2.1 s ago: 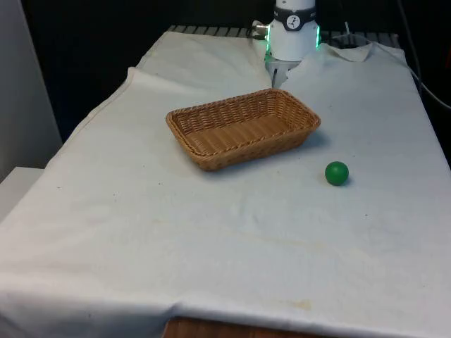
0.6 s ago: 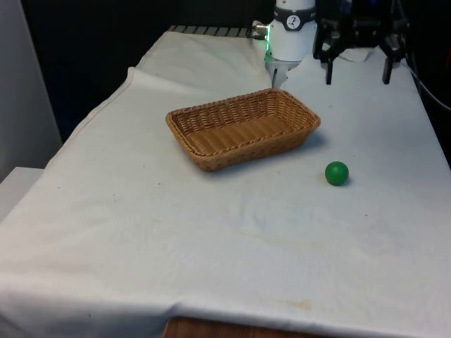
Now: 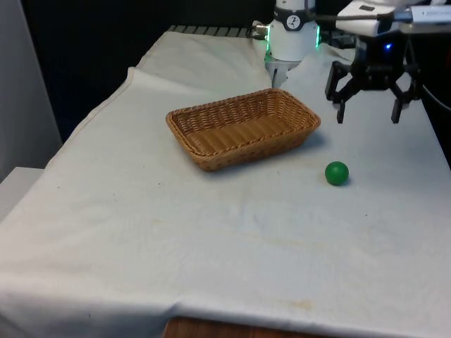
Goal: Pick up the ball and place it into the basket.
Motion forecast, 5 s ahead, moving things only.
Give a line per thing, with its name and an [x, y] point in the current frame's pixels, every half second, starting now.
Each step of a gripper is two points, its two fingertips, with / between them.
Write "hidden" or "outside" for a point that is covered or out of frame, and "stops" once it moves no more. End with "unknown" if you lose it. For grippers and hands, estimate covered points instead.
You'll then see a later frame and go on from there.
green ball: [337, 173] [337, 173] [337, 173] [337, 173] [335, 173] [336, 163] [341, 135] [343, 105] [332, 80] [315, 67] [290, 69]
black robot gripper: [340, 122]/[395, 122] [313, 149]/[364, 149] [309, 164]/[359, 163] [313, 177]/[359, 175] [316, 182]/[351, 181] [322, 173]/[349, 172] [328, 146]/[355, 144] [330, 118]/[358, 115] [318, 93]/[347, 89] [301, 79]/[330, 76] [276, 81]/[304, 80]

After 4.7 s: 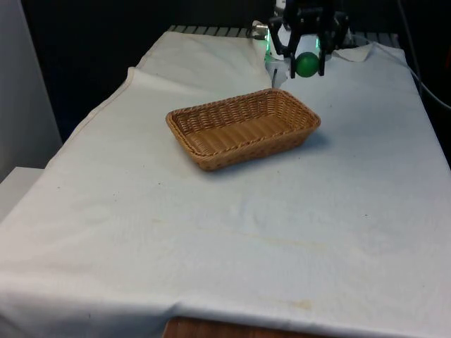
green ball: [307, 65] [279, 72] [253, 86] [247, 104] [251, 116] [256, 127] [261, 133] [265, 137] stops
black robot gripper: [292, 77]/[321, 75] [265, 84]/[293, 83] [240, 97]/[266, 97] [234, 113]/[259, 114] [237, 124]/[263, 125] [240, 133]/[270, 135] [237, 128]/[274, 131] [234, 118]/[278, 121] [237, 101]/[284, 102] [242, 86]/[291, 84] [246, 80]/[297, 75]

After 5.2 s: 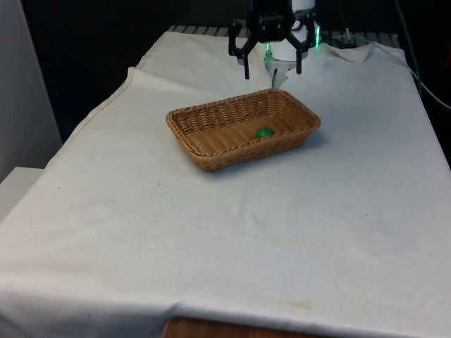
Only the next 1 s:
black robot gripper: [247, 78]/[299, 73] [259, 77]/[313, 72] [260, 84]/[314, 81]

